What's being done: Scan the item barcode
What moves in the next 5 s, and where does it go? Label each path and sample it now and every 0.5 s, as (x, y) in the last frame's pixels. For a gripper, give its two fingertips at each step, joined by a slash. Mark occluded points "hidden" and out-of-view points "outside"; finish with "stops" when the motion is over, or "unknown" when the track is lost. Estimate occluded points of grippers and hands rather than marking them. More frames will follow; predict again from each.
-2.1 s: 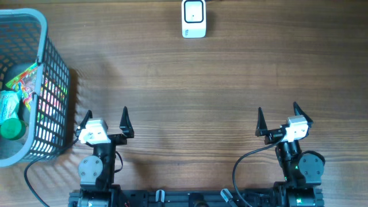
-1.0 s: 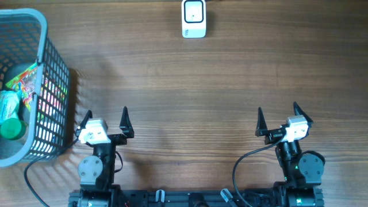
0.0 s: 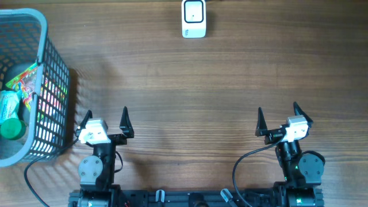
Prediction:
robot's left gripper: (92, 111)/(122, 108) (95, 107)/(126, 107) (97, 104)/(129, 107) (77, 78)/(114, 73) (70, 67)/(103, 50) outside outside outside outside/(13, 108) (6, 139)/(21, 112) (10, 140)/(24, 114)

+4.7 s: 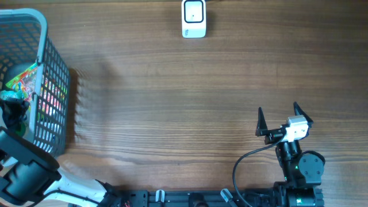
green-lidded jar: (15, 131) (15, 131) (16, 129) (17, 120) (92, 76) (161, 50) (199, 88) (201, 91) (204, 93) stops
robot's left gripper: (9, 140)/(23, 114) (12, 140)/(26, 114) (16, 136)/(24, 119) (5, 124)/(13, 107) (2, 47)/(10, 30) (156, 48)/(172, 42) (187, 84)/(203, 84) (194, 90)/(220, 92) (184, 53)/(217, 56) (37, 41)/(73, 20) outside

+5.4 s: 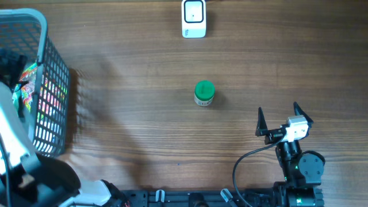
small pink tissue pack: (49, 105) (49, 105) (49, 105) (49, 105) (49, 105) (51, 105) (52, 107) (38, 92) (60, 53) (143, 56) (177, 97)
robot's left gripper: (5, 95)/(18, 64) (28, 104)/(44, 80) (35, 104)/(54, 84) (45, 102)/(56, 92) (26, 95)/(46, 79) (36, 104)/(55, 91) (46, 109)/(59, 100) (50, 100)/(50, 100) (11, 27)/(11, 27) (148, 46)/(148, 46) (170, 90)/(170, 90)

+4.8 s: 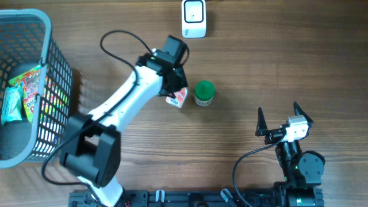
small pink tissue pack: (177, 97) (177, 98) (170, 97) (167, 95) stops
robot's left gripper: (174, 86)/(174, 86) (169, 92)/(170, 90) (164, 112)/(168, 86) (160, 78)/(160, 78) (162, 94)/(162, 94) (154, 67)/(170, 42) (13, 75)/(8, 31) outside outside/(26, 86) (3, 99)/(33, 92) (2, 104)/(31, 93)

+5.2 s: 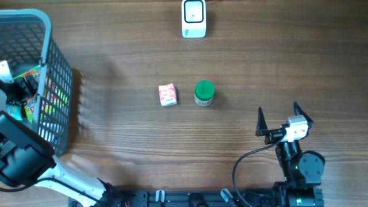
teal wipes packet: (12, 104) (11, 105) (11, 105) (9, 82) (31, 46) (139, 65) (145, 98) stops
robot's left gripper: (11, 99)/(38, 87) outside/(19, 97) (4, 110)/(21, 102) (16, 99)/(16, 99) (3, 41)/(4, 41) (154, 75)/(154, 75) (143, 99)/(146, 99) (112, 80)/(141, 71) (7, 60)/(30, 28) outside/(4, 53) (22, 89)/(45, 72)

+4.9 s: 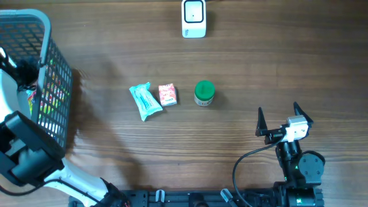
Haribo candy bag: (42, 88) (42, 88) (36, 86) (106, 41) (192, 64) (242, 100) (244, 107) stops
robot's left gripper: (17, 89)/(40, 71) (36, 92)/(56, 80) (33, 82)/(33, 82) (69, 22)/(69, 22) (233, 71)/(233, 71) (244, 97)/(245, 97) (244, 93)/(252, 96) (211, 58)/(211, 58) (74, 37)/(113, 27) outside (14, 116)/(18, 86)

